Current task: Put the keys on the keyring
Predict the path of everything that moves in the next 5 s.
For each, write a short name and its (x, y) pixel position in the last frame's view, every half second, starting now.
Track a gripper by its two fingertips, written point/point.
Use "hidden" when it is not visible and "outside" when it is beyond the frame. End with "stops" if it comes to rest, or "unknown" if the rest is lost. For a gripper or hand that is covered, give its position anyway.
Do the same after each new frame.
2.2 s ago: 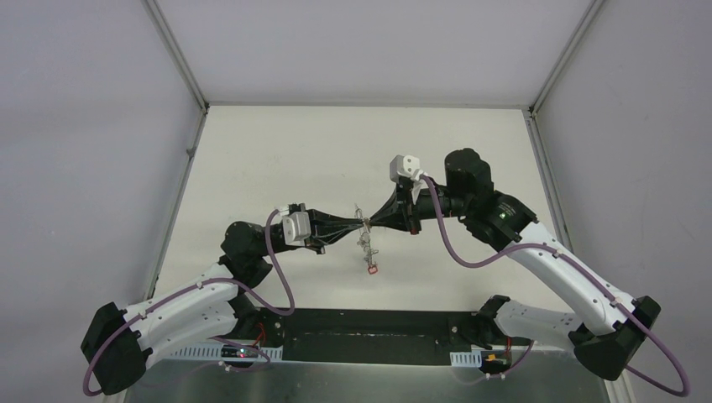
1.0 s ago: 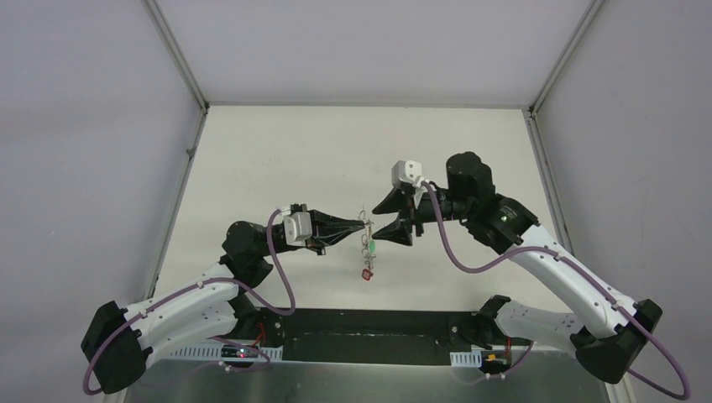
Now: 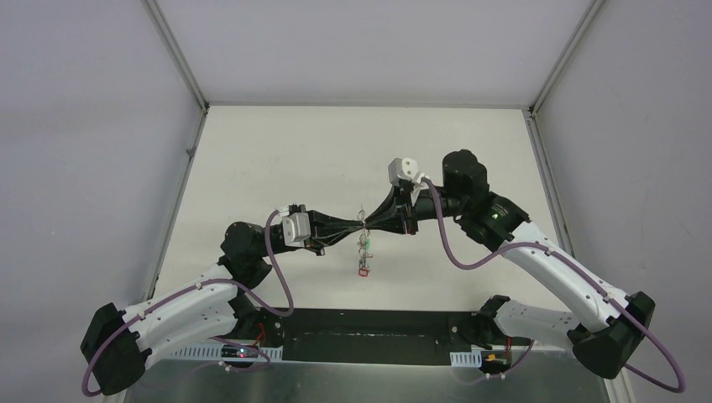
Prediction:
grey metal keyring with tagged keys: (364, 240) (367, 240) (372, 246) (376, 257) (378, 260) (377, 260) (381, 258) (372, 261) (365, 255) (365, 246) (366, 246)
robot's left gripper: (362, 223)/(362, 223) (357, 218)/(359, 228) (356, 214)/(359, 231) (371, 226)/(373, 235) (378, 234)/(379, 239) (380, 236)/(380, 236) (382, 240)/(382, 240) (378, 238)/(378, 238) (366, 231)/(366, 231) stops
robot's right gripper: (365, 225)/(365, 222) (367, 224)/(367, 224) (377, 226)/(377, 225) (384, 241)/(384, 241) (384, 240)/(384, 240) (384, 241)/(384, 240) (383, 241)/(383, 241) (379, 241)/(379, 240) (389, 238)/(392, 221) (379, 234)/(378, 218) (374, 230)/(373, 220)

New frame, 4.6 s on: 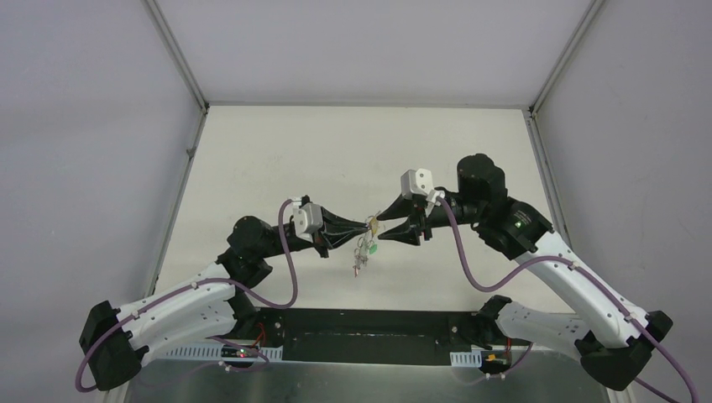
grey metal keyring with tagged keys: (365, 244) (366, 247) (366, 252) (366, 248) (367, 244) (366, 243) (364, 245) (364, 245) (371, 251) (376, 255) (379, 258)
robot's left gripper: (367, 225)/(367, 225) (368, 227)/(368, 227) (368, 227)/(368, 227) (368, 227)/(368, 227) (369, 226)/(369, 226) (368, 223)/(368, 223) (368, 222)/(368, 222) (368, 222)/(368, 222) (362, 215)/(364, 225) (366, 224)/(368, 237) (377, 230)/(378, 236)
robot's right gripper: (378, 235)/(377, 219) (373, 230)/(372, 221) (374, 237)/(373, 227) (375, 231)/(375, 231) (375, 235)/(375, 234) (377, 237)/(377, 223) (369, 224)/(369, 219) (369, 224)/(369, 223) (374, 230)/(374, 230) (379, 233)/(379, 232) (381, 235)/(381, 235)

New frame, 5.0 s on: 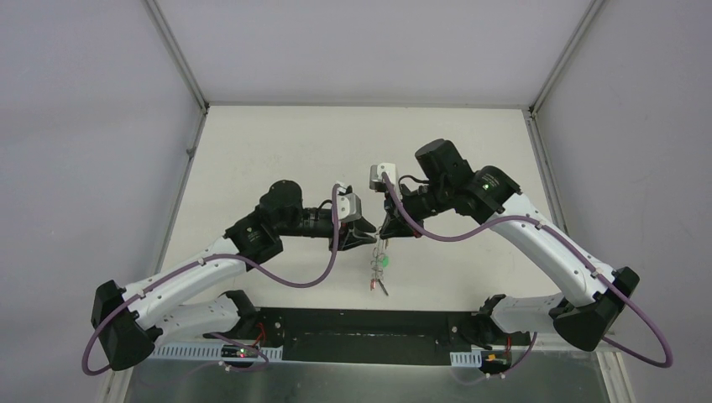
grey metal keyring with tagged keys: (379, 258) (379, 254) (376, 251) (375, 245) (375, 244) (374, 245) (373, 245) (371, 243) (370, 246) (379, 230) (391, 207)
robot's left gripper: (378, 230)/(378, 236) (381, 234)/(381, 234) (377, 234)/(377, 234) (373, 226)/(373, 226) (373, 222)/(373, 222) (373, 223)/(373, 223) (373, 224)/(373, 224) (373, 224)/(373, 224) (373, 224)/(373, 224) (373, 221)/(373, 221) (395, 180)/(395, 180)
robot's right gripper: (381, 235)/(381, 235) (381, 235)/(381, 235) (382, 237)/(383, 222) (384, 234)/(384, 218) (382, 233)/(382, 217) (381, 232)/(381, 220) (382, 228)/(382, 227) (381, 227)/(381, 227) (377, 231)/(377, 231) (382, 237)/(392, 207) (389, 232)/(406, 199)

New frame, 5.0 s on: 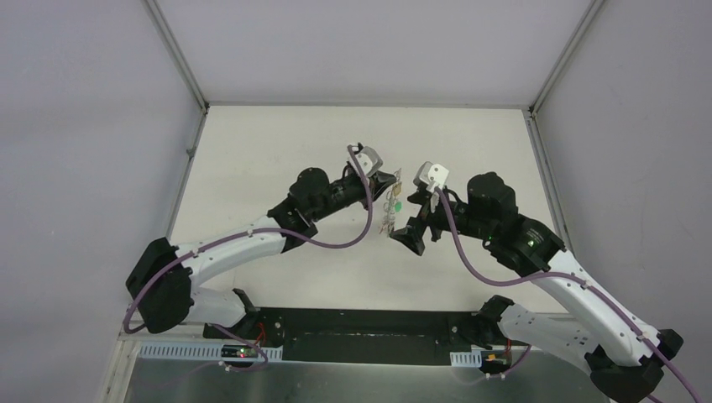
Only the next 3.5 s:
grey metal keyring with tagged keys: (392, 205) (379, 199) (366, 212) (361, 217) stops
robot's left gripper: (396, 175)/(396, 175) (371, 179)/(371, 179) (343, 192)/(354, 198) (296, 180)/(323, 185) (262, 185)/(292, 185) (258, 184)/(287, 185) (260, 168)/(289, 172) (260, 192)/(287, 197)
robot's right gripper: (390, 233)/(407, 200) (389, 239)/(406, 208) (380, 238)/(397, 211) (387, 205)/(408, 192) (430, 199)/(460, 199) (452, 206)/(483, 208) (455, 198)/(484, 199) (455, 195)/(484, 196)

